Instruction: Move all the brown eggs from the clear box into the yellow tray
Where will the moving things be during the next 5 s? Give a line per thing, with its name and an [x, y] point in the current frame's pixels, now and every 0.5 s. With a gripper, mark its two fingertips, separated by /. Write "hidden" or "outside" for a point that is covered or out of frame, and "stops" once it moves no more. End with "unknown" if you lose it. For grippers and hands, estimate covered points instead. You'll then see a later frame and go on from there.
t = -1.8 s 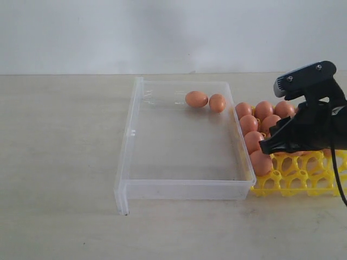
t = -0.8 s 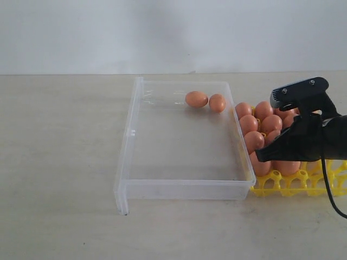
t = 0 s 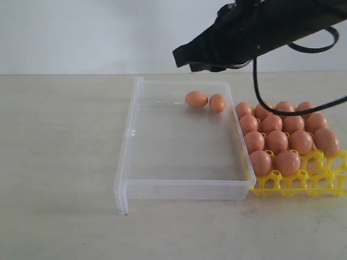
brown egg: [217, 103] hidden [217, 103] [217, 103] [217, 103] [217, 103] [216, 104] [215, 107] [267, 90] [314, 86] [317, 108]
robot's right gripper: [194, 61]/[195, 61] [223, 114]/[224, 114] [189, 90]/[190, 90] [190, 90]/[195, 90] [194, 90]/[212, 88] [203, 99]/[222, 95] [203, 108]/[221, 106] [205, 110]/[221, 107] [196, 105]/[214, 102] [320, 73]/[337, 81] [304, 105]/[310, 111]

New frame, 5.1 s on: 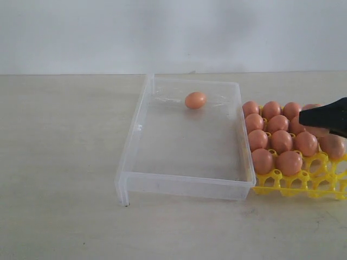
brown egg: [316, 120] [313, 127] [311, 150] [314, 155] [318, 160] stops
brown egg: [195, 100] [197, 101] [196, 100] [195, 100] [195, 100] [195, 100] [195, 100] [195, 100] hidden [183, 122] [149, 133]
clear plastic box: [188, 140] [188, 140] [188, 140] [188, 140] [188, 140] [188, 140] [188, 140] [188, 140] [188, 140] [179, 170] [179, 170]
robot's right gripper: [301, 117]/[307, 122] [300, 128]/[308, 125] [298, 152]/[305, 146] [299, 152]/[308, 150] [298, 152]/[310, 151] [295, 121]/[305, 121] [213, 114]/[213, 113] [185, 108]/[185, 108] [197, 134]/[197, 134] [210, 204]/[210, 204] [158, 127]/[176, 118]

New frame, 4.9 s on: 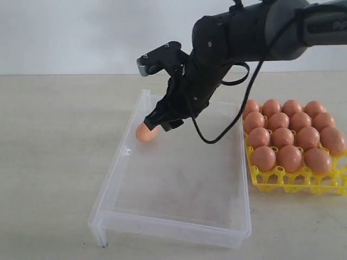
brown egg: [146, 132] [161, 137] [162, 136] [160, 129] [267, 99] [346, 87] [344, 127] [339, 159] [339, 149] [342, 147] [341, 152]
robot's right gripper: [165, 126]/[180, 114] [151, 134]/[170, 133] [150, 139]/[170, 138] [149, 134]/[167, 132] [295, 96]/[317, 104] [346, 61]/outside [344, 130]/outside [326, 163]/[339, 163] [323, 154]/[335, 149] [337, 151]/outside [329, 157]/[343, 156]

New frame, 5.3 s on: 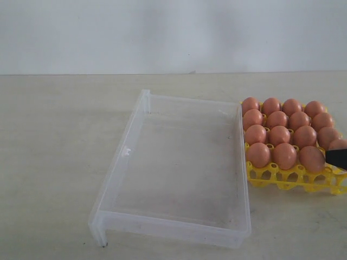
brown egg: [340, 154] [339, 156] [337, 159] stops
robot's right gripper: [329, 156]/[343, 155] [326, 154]/[345, 154] [336, 115]/[344, 117] outside outside outside [344, 164]/[344, 164] [321, 139]/[321, 139] [317, 147]/[317, 147] outside outside

